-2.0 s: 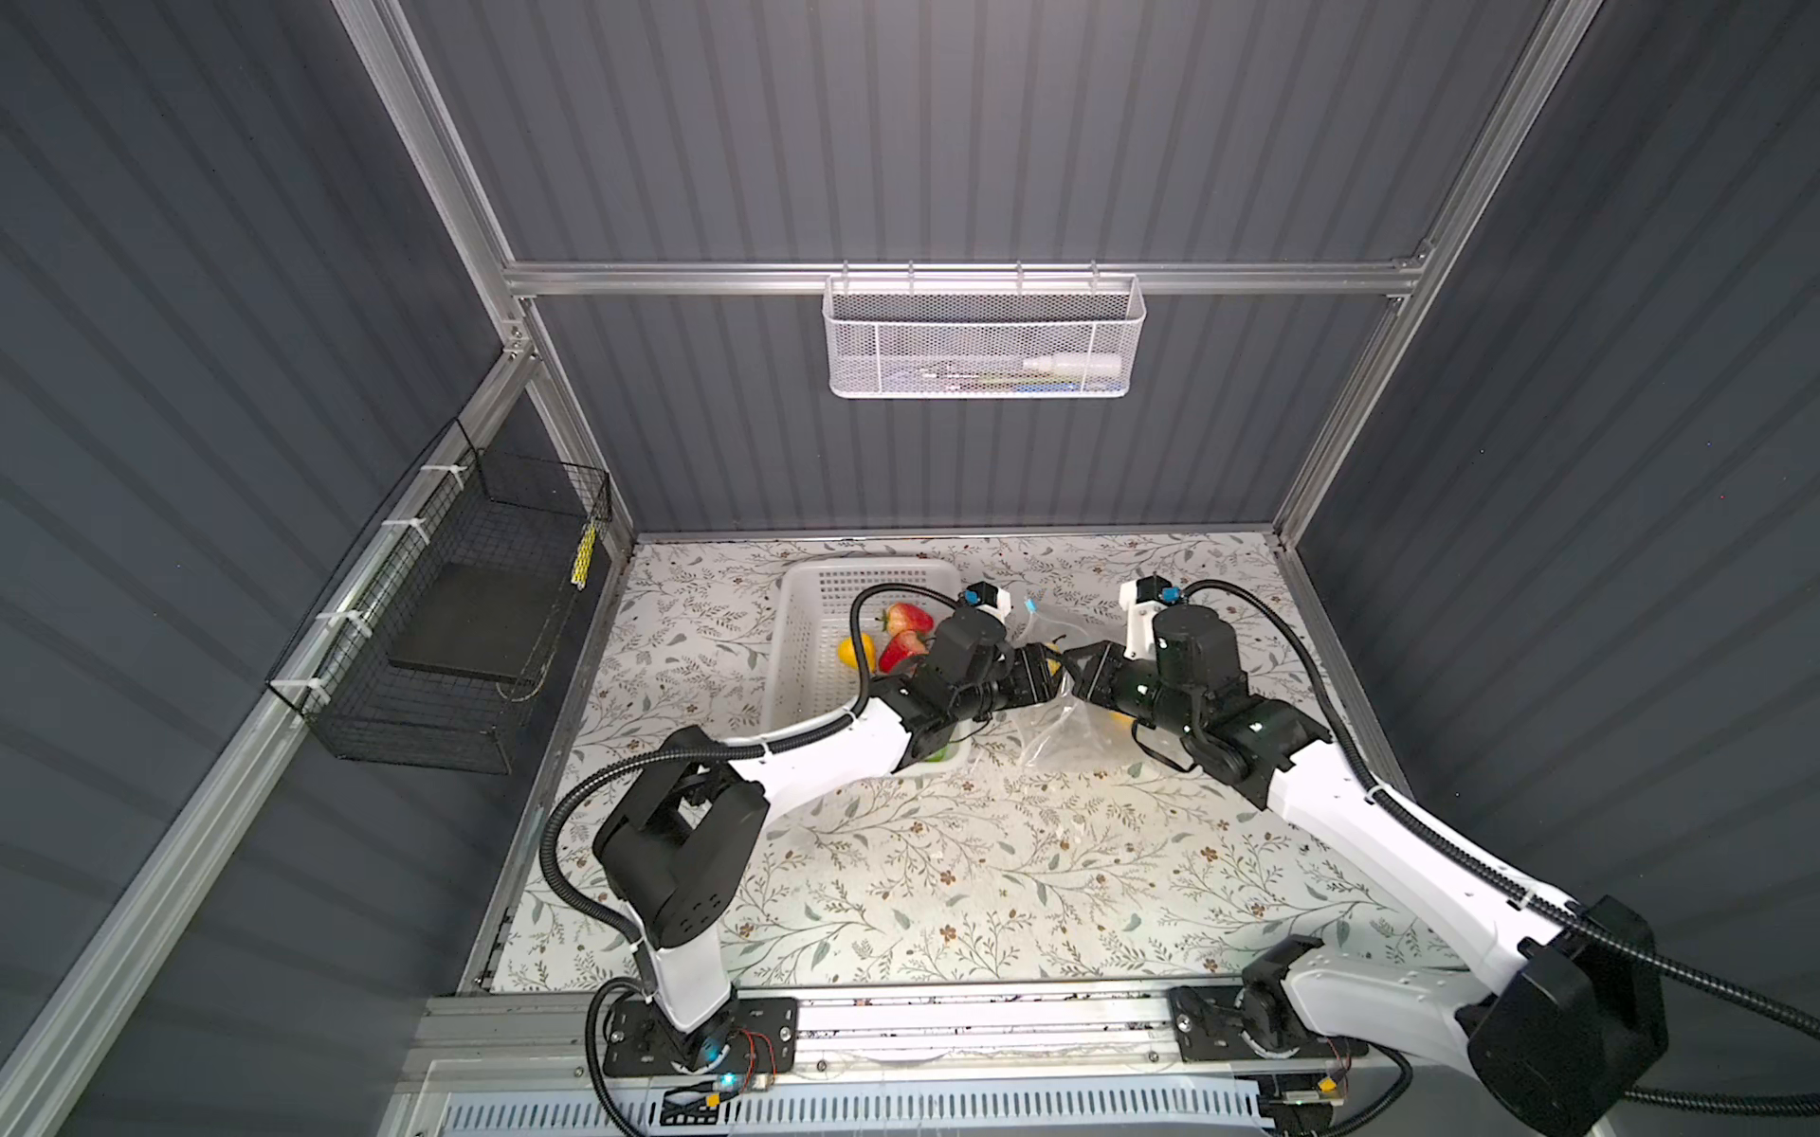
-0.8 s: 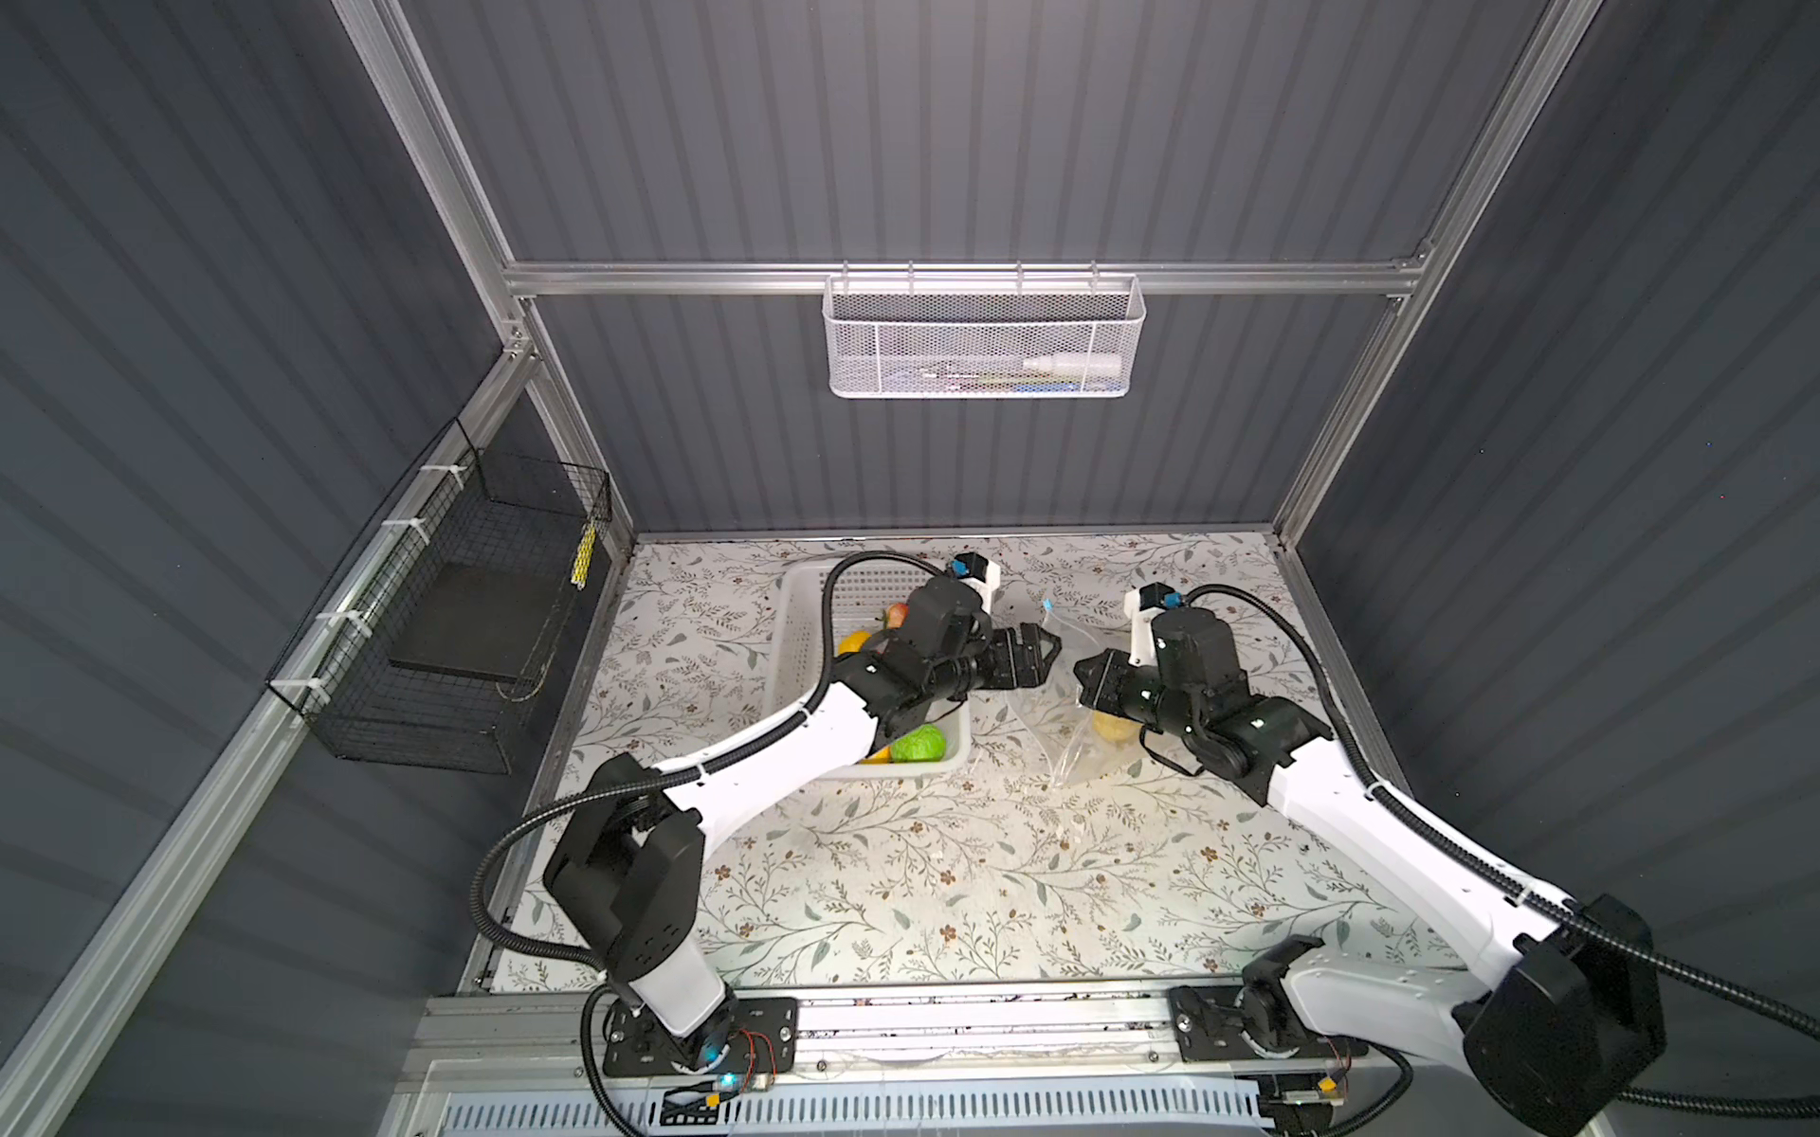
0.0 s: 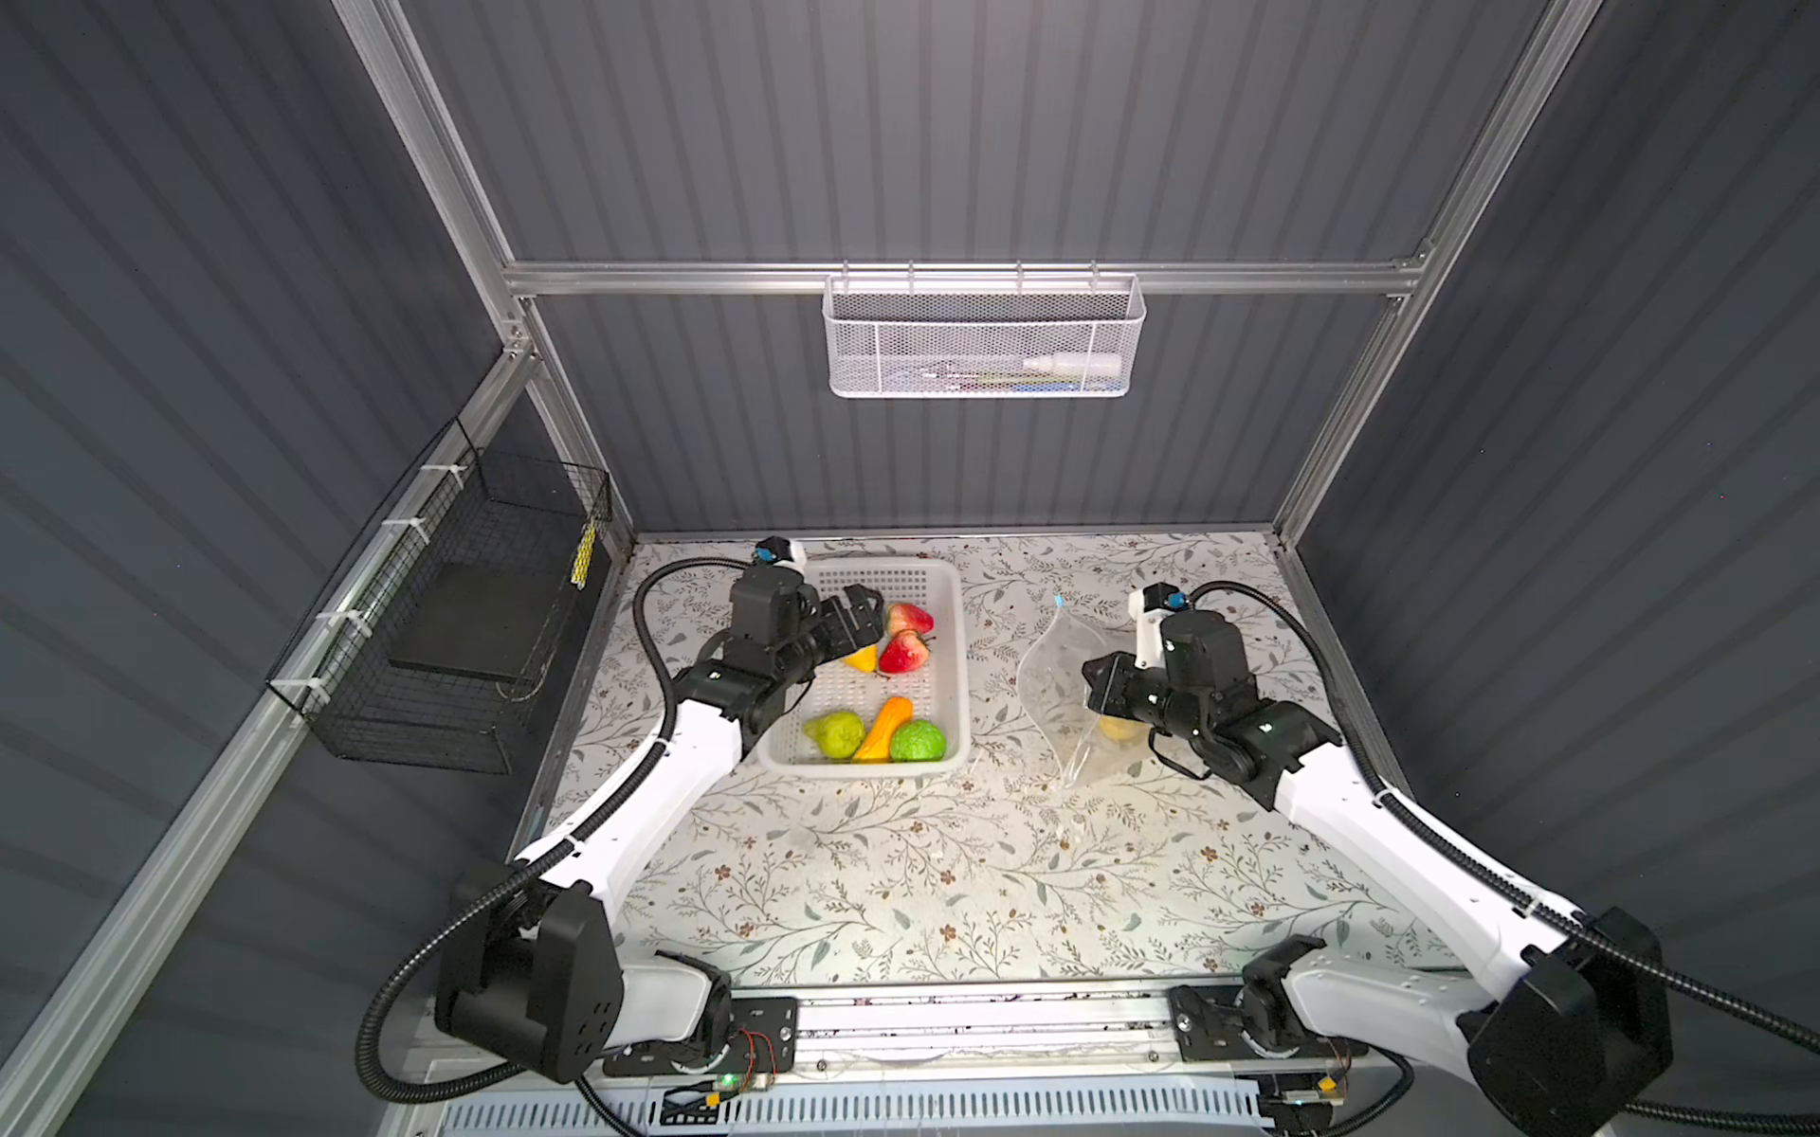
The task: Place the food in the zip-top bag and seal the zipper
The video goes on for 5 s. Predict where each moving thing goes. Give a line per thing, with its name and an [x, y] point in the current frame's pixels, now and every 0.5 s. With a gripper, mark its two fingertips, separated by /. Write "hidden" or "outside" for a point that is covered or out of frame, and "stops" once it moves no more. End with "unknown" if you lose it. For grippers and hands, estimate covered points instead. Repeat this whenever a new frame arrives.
yellow-green pear: [839, 736] [839, 736] [839, 736] hidden [850, 719] [850, 716] [850, 719] hidden hidden [870, 665] [992, 662]
robot's left gripper: [821, 621]/[883, 599] [790, 676]/[854, 654] [807, 706]/[871, 683] [827, 730]/[890, 707] [825, 703]/[888, 685] [820, 685]/[883, 668] [809, 702]/[874, 687] [817, 722]/[875, 707] [826, 718]/[866, 707] [849, 671]/[889, 660] [977, 656]/[1012, 654]

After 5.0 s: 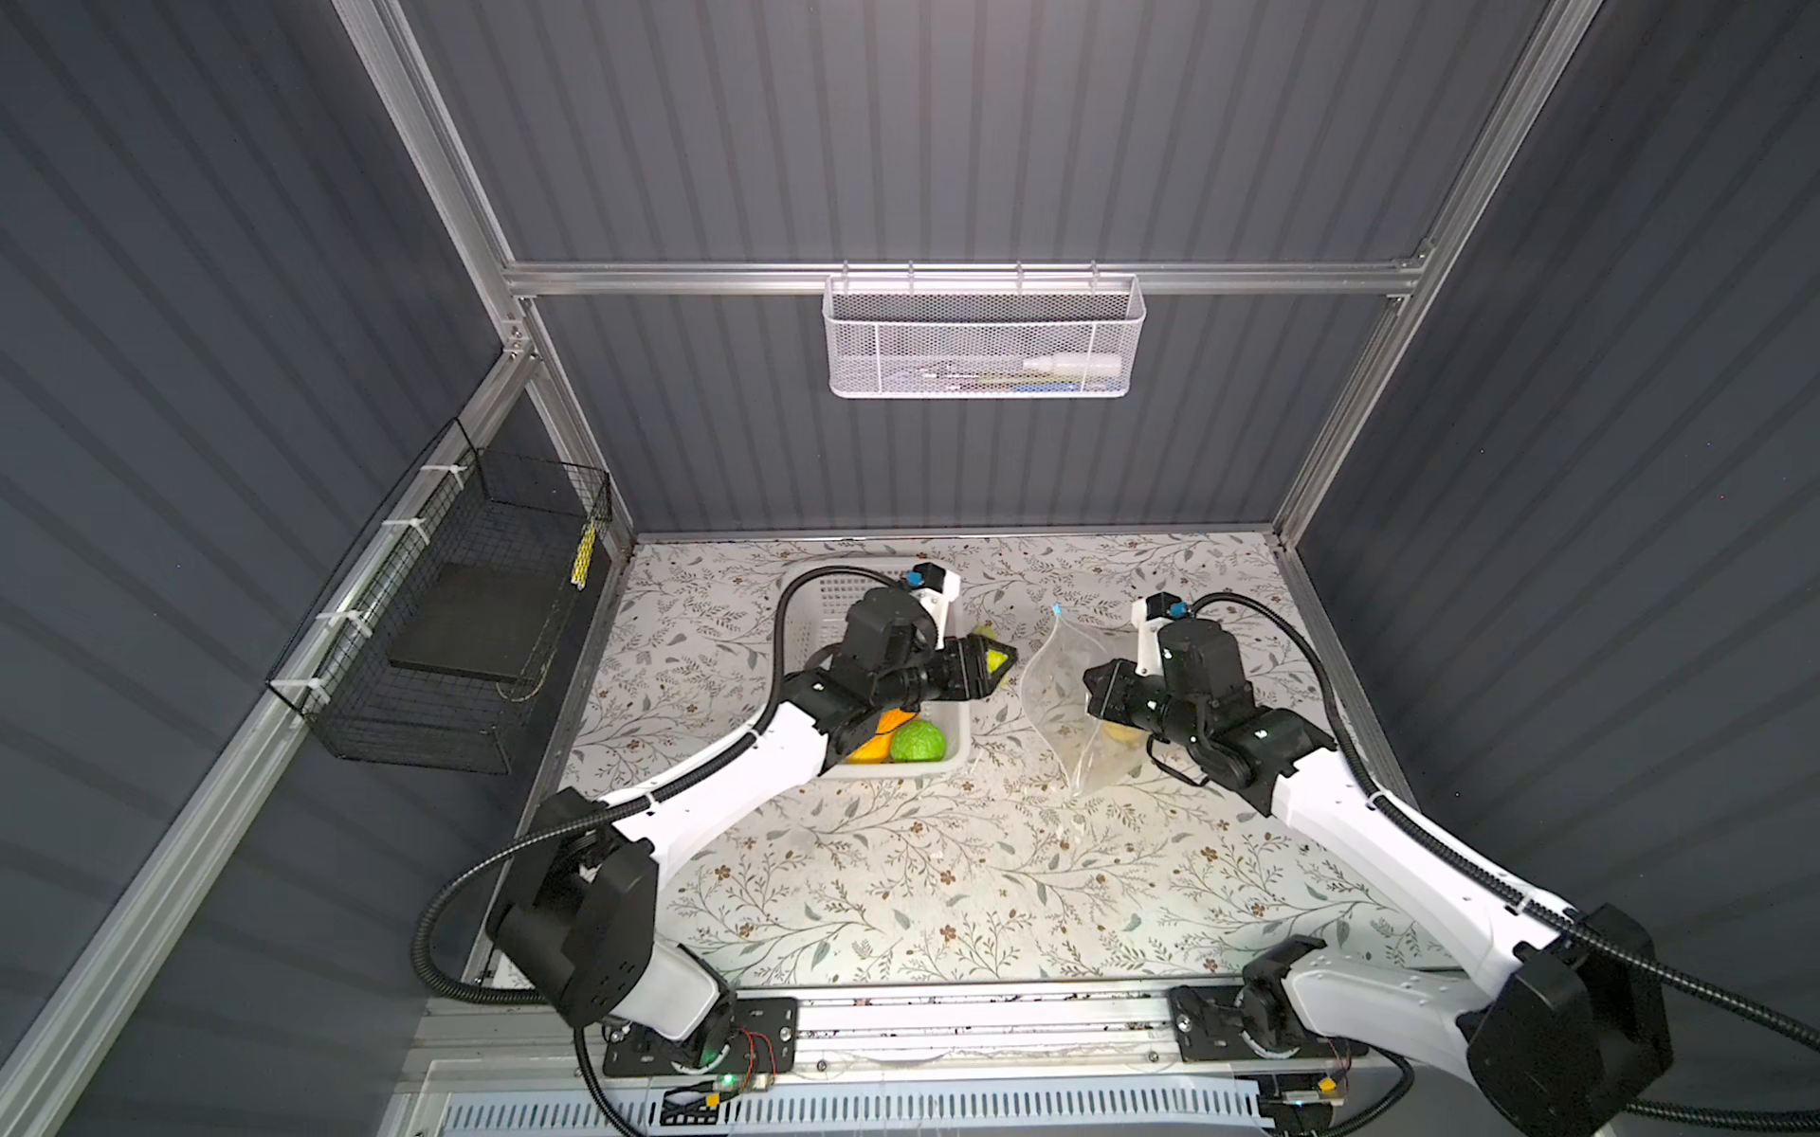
yellow-green pear: [992, 662] [1049, 682] [1044, 679] [1064, 733] [1098, 742] stops
robot's left gripper: [977, 656]/[1012, 654] [1040, 678]/[1072, 681] [1027, 678]/[1063, 679] [1008, 689]/[1059, 689] [986, 664]/[1043, 665] [888, 651]/[954, 652] [833, 710]/[897, 725] [828, 721]/[889, 740] [833, 722]/[891, 740] [848, 727]/[883, 737] [855, 720]/[882, 727]

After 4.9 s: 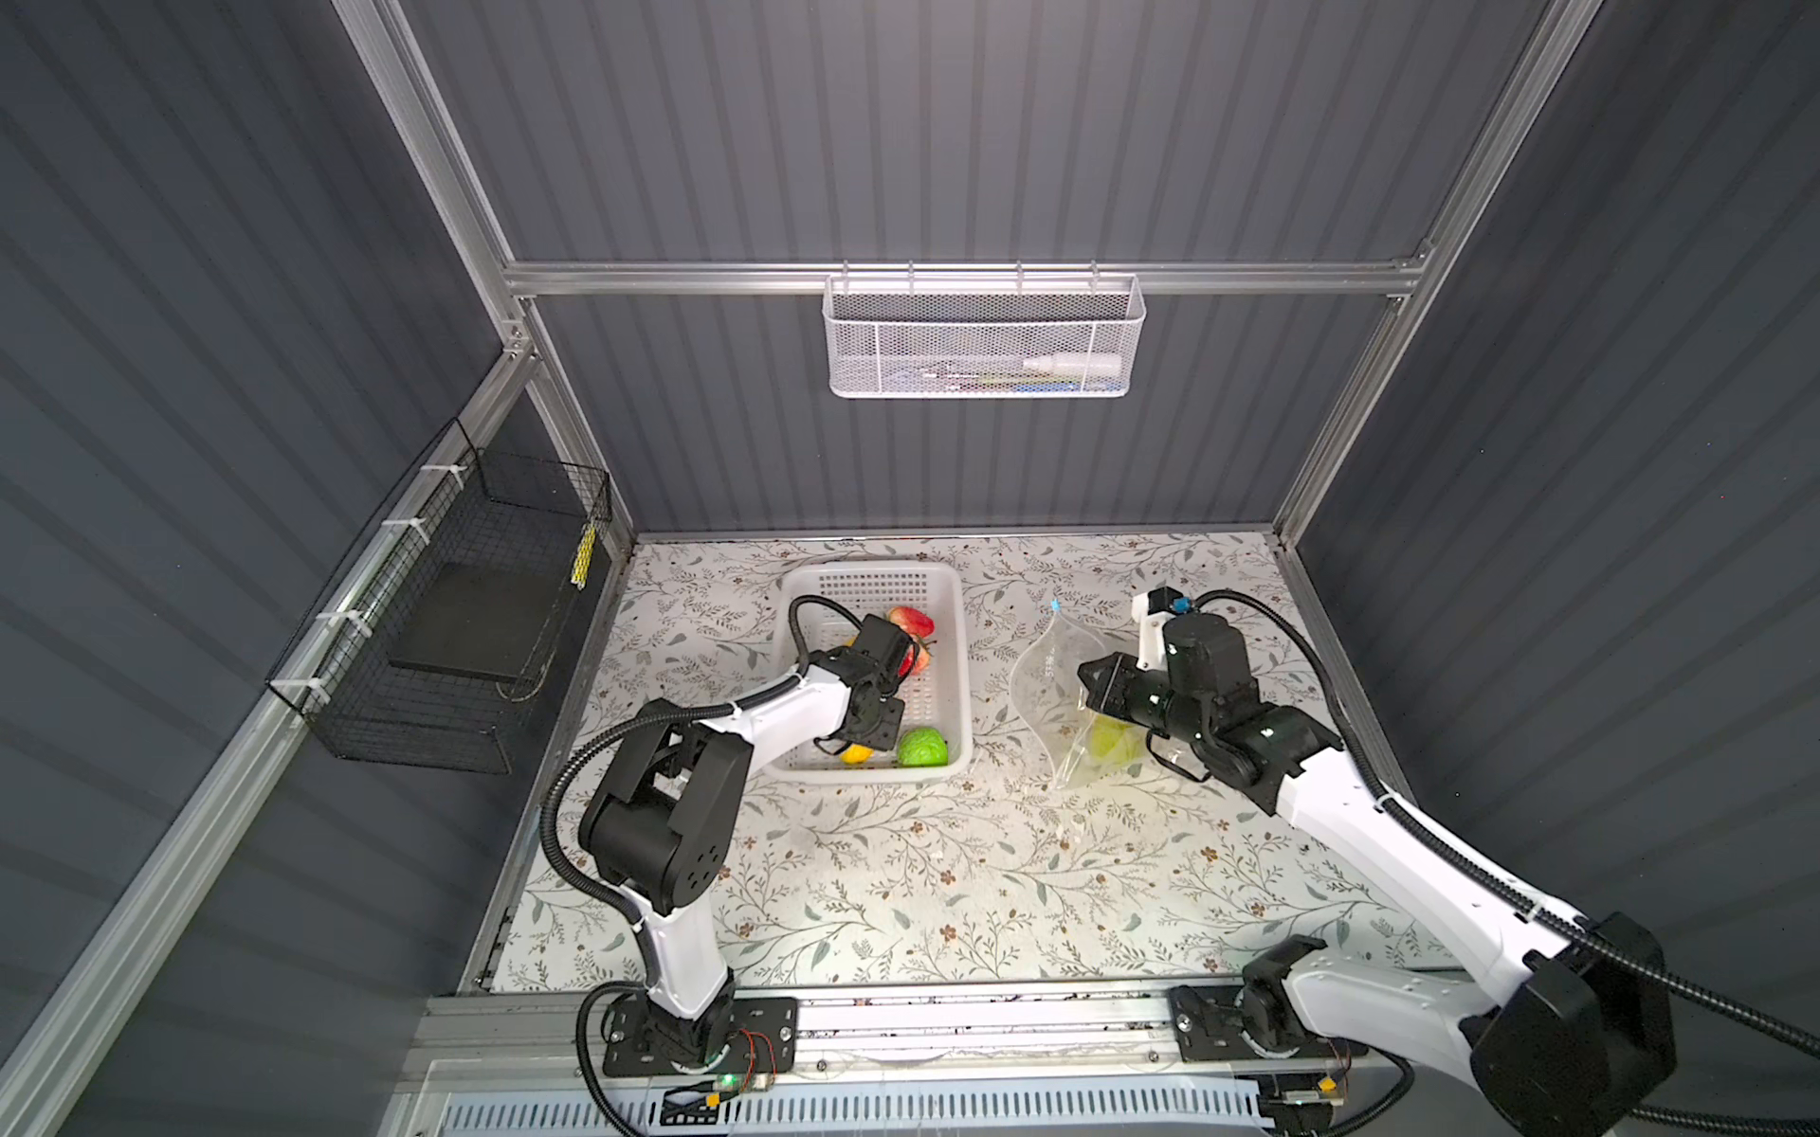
clear zip-top bag: [1083, 696] [1087, 696] [1091, 692] [1095, 694] [1097, 696] [1095, 698] [1095, 699] [1100, 701] [1115, 695] [1135, 682] [1130, 701]
tan-yellow potato: [1120, 728] [1123, 727] [1119, 726] [1118, 726] [1118, 728] [1118, 729] [1119, 731] [1124, 731] [1135, 724] [1149, 713] [1159, 729]
long orange mango: [873, 728] [894, 680] [987, 657] [1042, 658] [1058, 676] [1058, 701] [1068, 720] [1077, 725] [1088, 713] [1101, 694] [1113, 719]
robot's left gripper: [855, 724]/[881, 731] [868, 684]/[896, 688] [974, 662]/[999, 664] [1042, 658]/[1066, 659] [1047, 674]/[1073, 675] [1037, 703]/[1066, 704] [1025, 701]/[1070, 702] [994, 651]/[1053, 653] [1017, 712]/[1045, 715] [1075, 654]/[1077, 654] [1093, 622]/[1094, 622]
robot's right gripper: [1080, 667]/[1080, 667] [1080, 667]/[1081, 667] [1077, 660]/[1077, 660] [1072, 661]/[1073, 661] [1078, 663]/[1078, 663] [1078, 664]/[1078, 664] [1078, 669]/[1078, 669] [1090, 669]/[1090, 669] [1101, 669]/[1101, 669] [1148, 637]/[1148, 637] [1218, 609]/[1218, 609]

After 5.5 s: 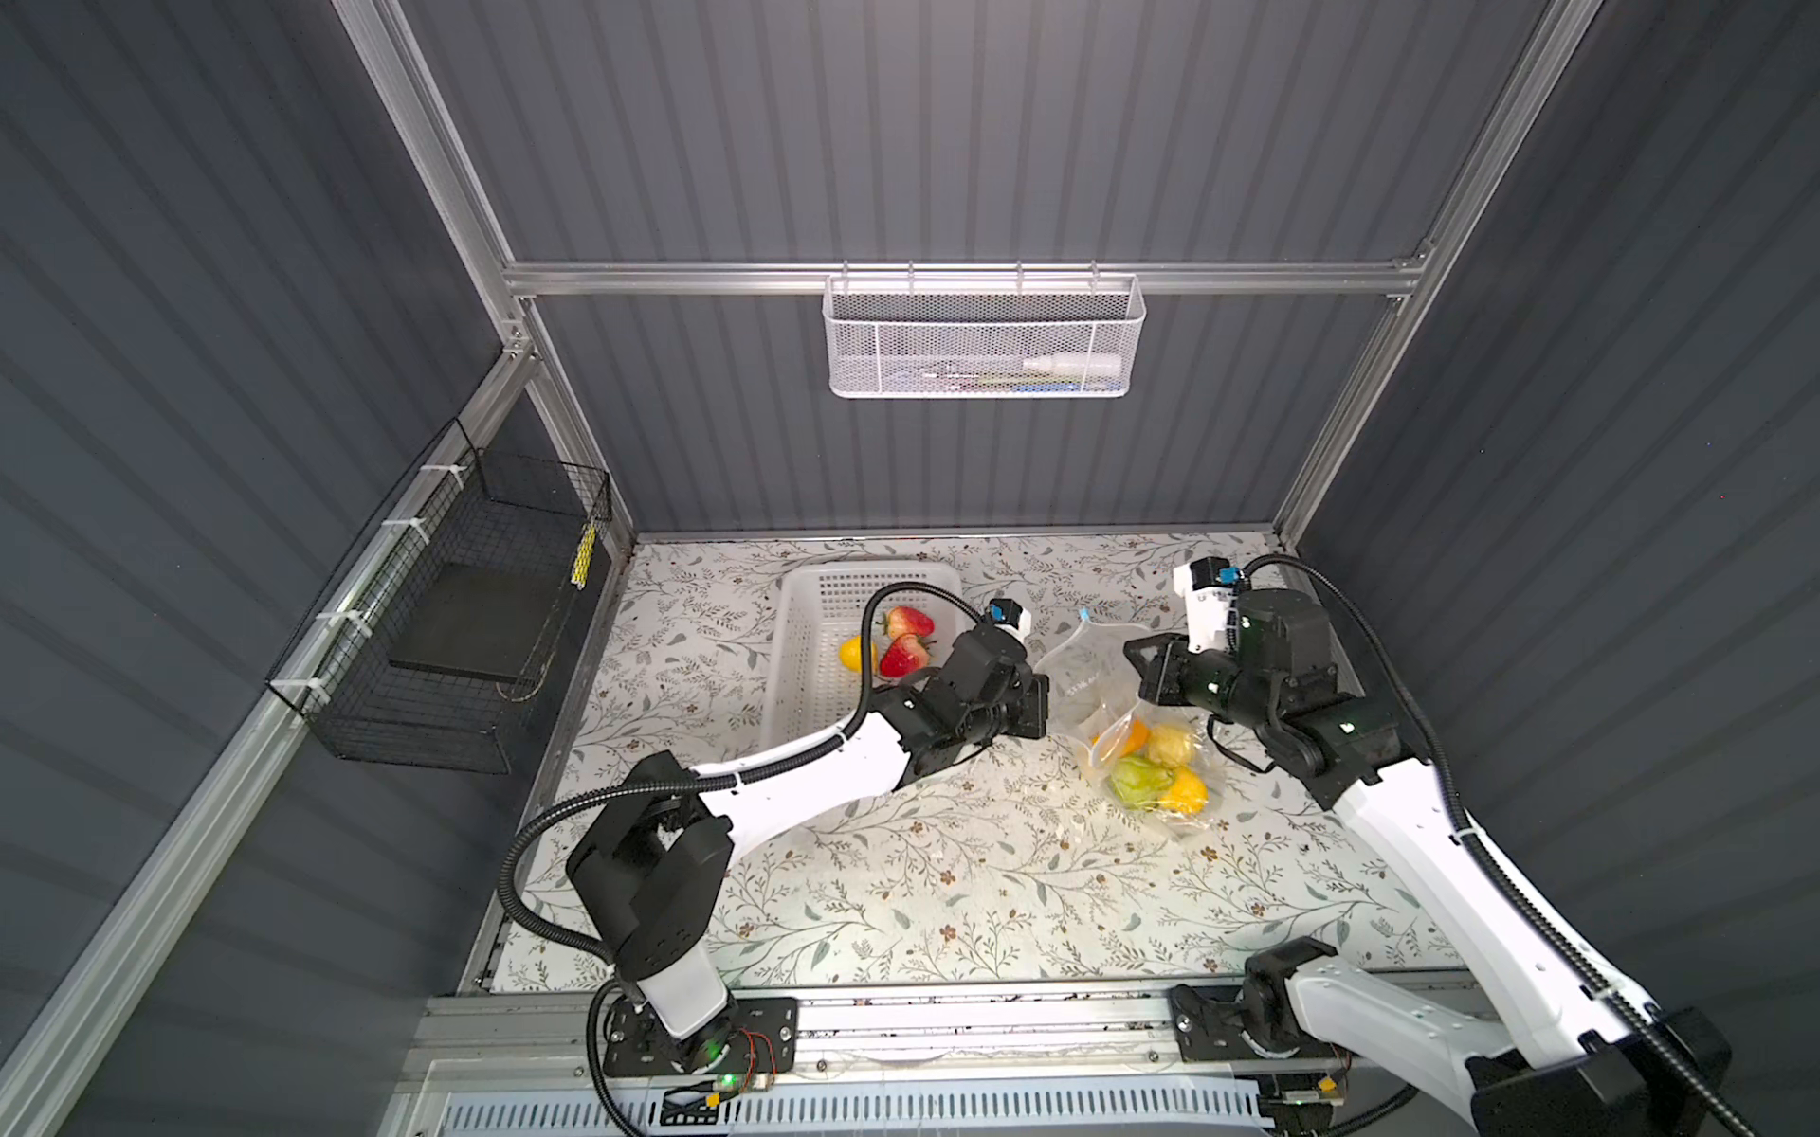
round green fruit: hidden hidden [921, 748] [919, 748] [909, 750] [901, 752] [894, 755] [900, 713] [979, 675] [1061, 678] [1074, 693]
robot's left gripper: [1044, 691]/[1045, 692] [929, 647]/[996, 648] [868, 666]/[933, 676] [883, 714]/[942, 733] [882, 729]/[937, 746] [873, 738]/[931, 757] [874, 750]/[921, 766] [880, 704]/[921, 715] [956, 648]/[996, 656] [1059, 673]/[1096, 687] [1064, 682]/[1103, 691]

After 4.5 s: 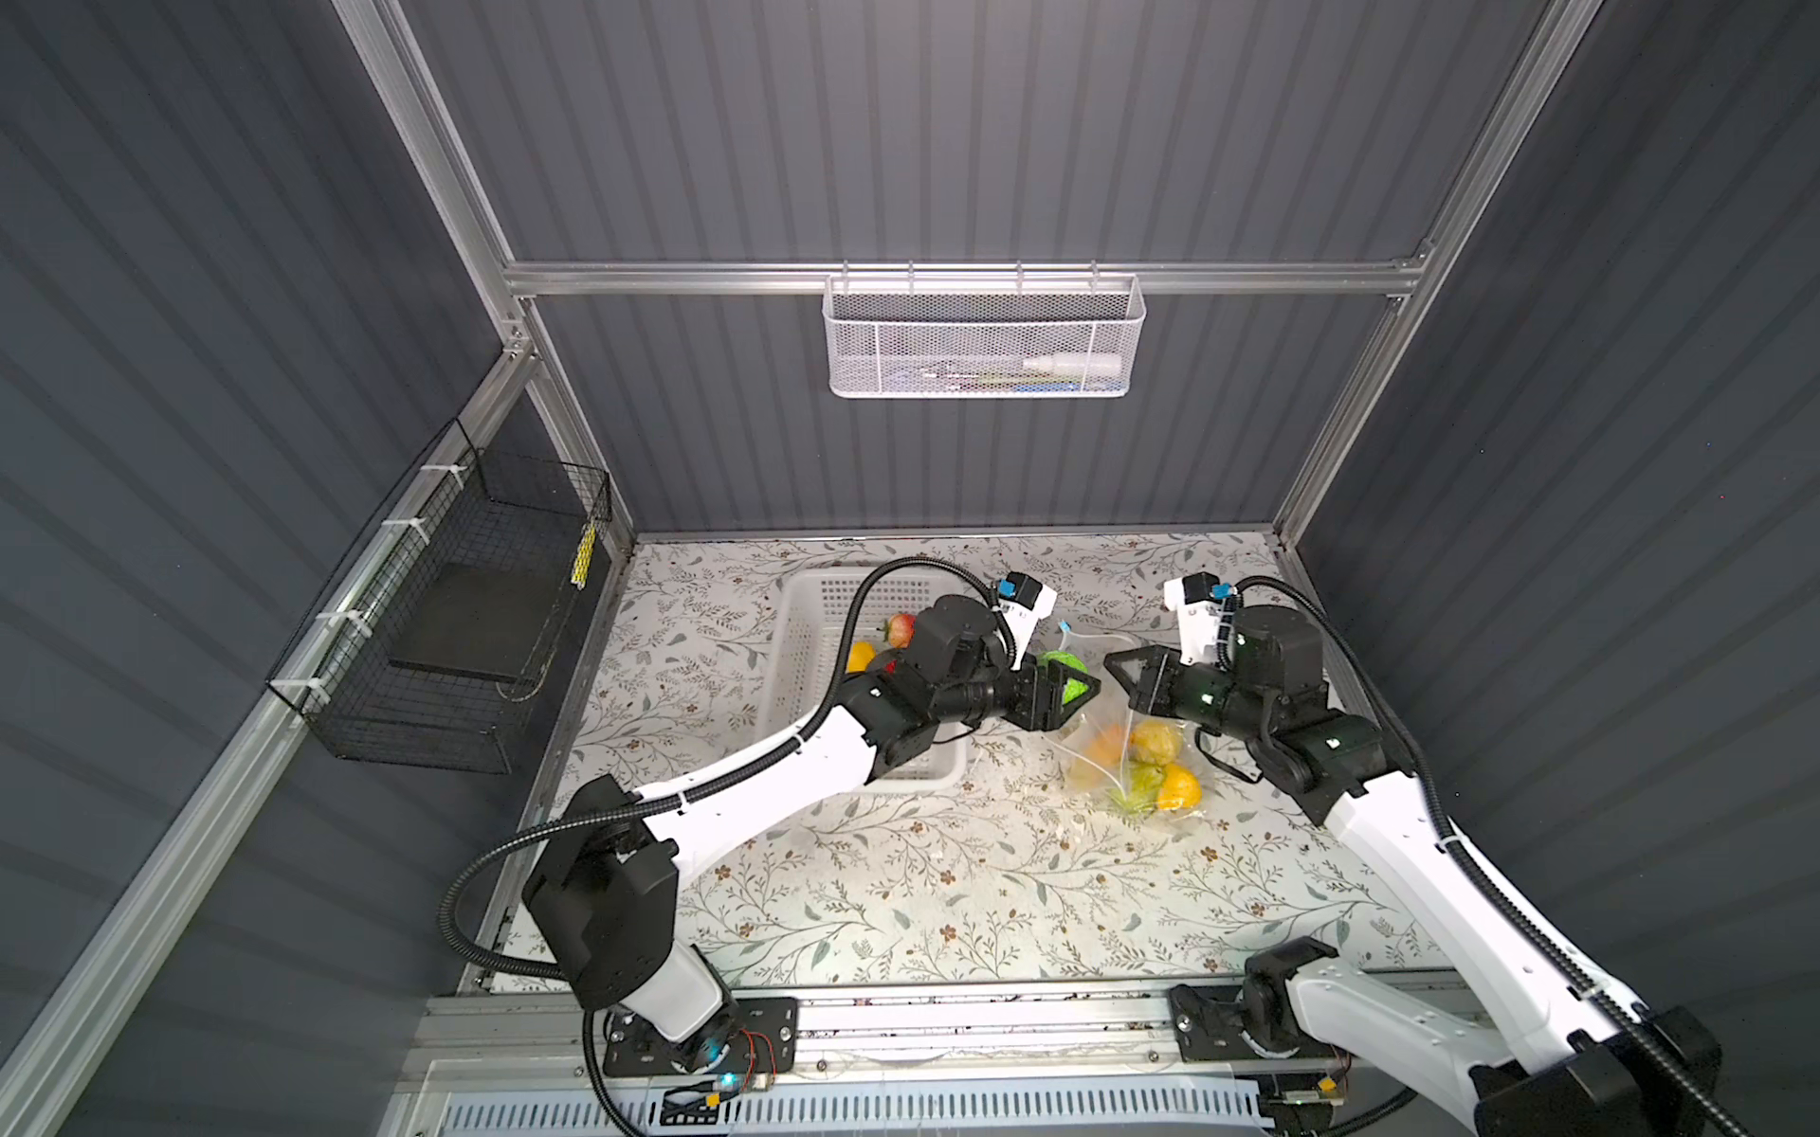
clear zip-top bag: [1123, 725] [1129, 725] [1128, 726] [1125, 727] [1119, 726] [1089, 666] [1080, 679] [1071, 681] stops
tan-yellow potato: [1155, 745] [1155, 745] [1158, 745] [1160, 745] [1162, 745] [1119, 703] [1094, 711] stops
round orange fruit: [1177, 790] [1180, 790] [1180, 790] [1180, 790] [1184, 790] [1119, 751] [1097, 725] stops
yellow-green pear: [1137, 787] [1132, 787] [1133, 787] [1134, 787] [1139, 787] [1085, 732] [1060, 711] stops
long orange mango: [1101, 759] [1112, 753] [1113, 753] [1114, 753] [1119, 751] [1079, 704] [1054, 691] [1046, 691] stops
round green fruit: [1066, 679] [1075, 694] [1076, 710] [1073, 733] [1076, 744] [1062, 684] [1046, 705] stops
robot's left gripper: [1061, 674]/[1098, 688] [1063, 683]/[1102, 692] [1050, 688]/[1102, 699] [1046, 687]/[1104, 699] [979, 648]/[1053, 658] [852, 714]/[923, 700] [867, 747]/[935, 734] [860, 781]/[927, 762] [821, 691]/[891, 673] [796, 679]/[861, 660] [823, 678]/[879, 662]
robot's right gripper: [1106, 660]/[1106, 660] [1107, 662]/[1107, 662] [1103, 664]/[1103, 664] [1102, 666]/[1102, 666] [1105, 668]/[1105, 668] [1129, 604]/[1129, 604] [1111, 629]/[1111, 629] [1098, 636]/[1098, 636] [1097, 636]/[1097, 636] [1097, 651]/[1097, 651] [1097, 652]/[1097, 652]

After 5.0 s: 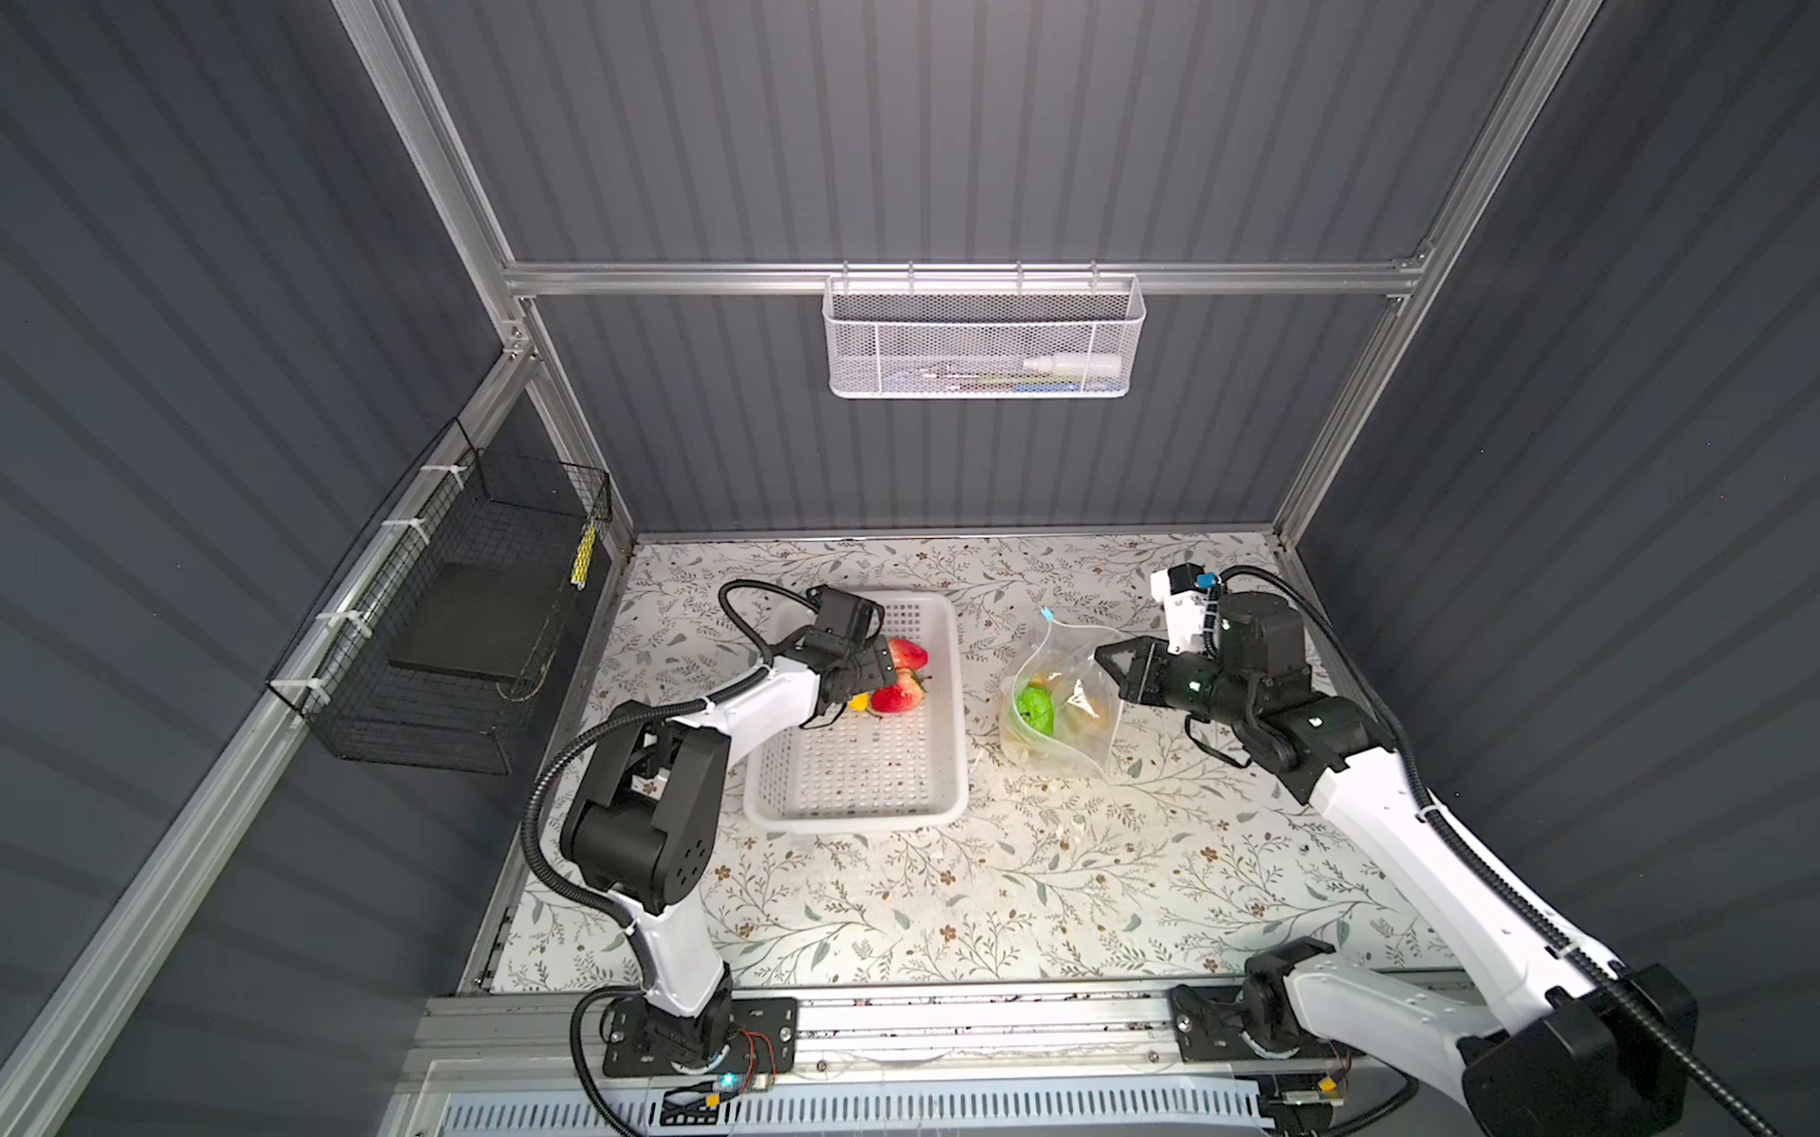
yellow lemon: [859, 694] [859, 694] [859, 694] [887, 650] [990, 645] [1086, 674] [1046, 713] [1027, 731] [1023, 734] [1024, 738] [1037, 741]
robot's left gripper: [822, 678]/[879, 661] [826, 690]/[871, 677] [835, 685]/[866, 676] [848, 638]/[880, 629] [973, 621]/[1005, 623] [1079, 653]/[1113, 670] [1038, 665]/[1074, 680] [1019, 663]/[1063, 680] [1005, 640]/[1069, 661] [970, 640]/[1034, 658] [1022, 681]/[1024, 681]

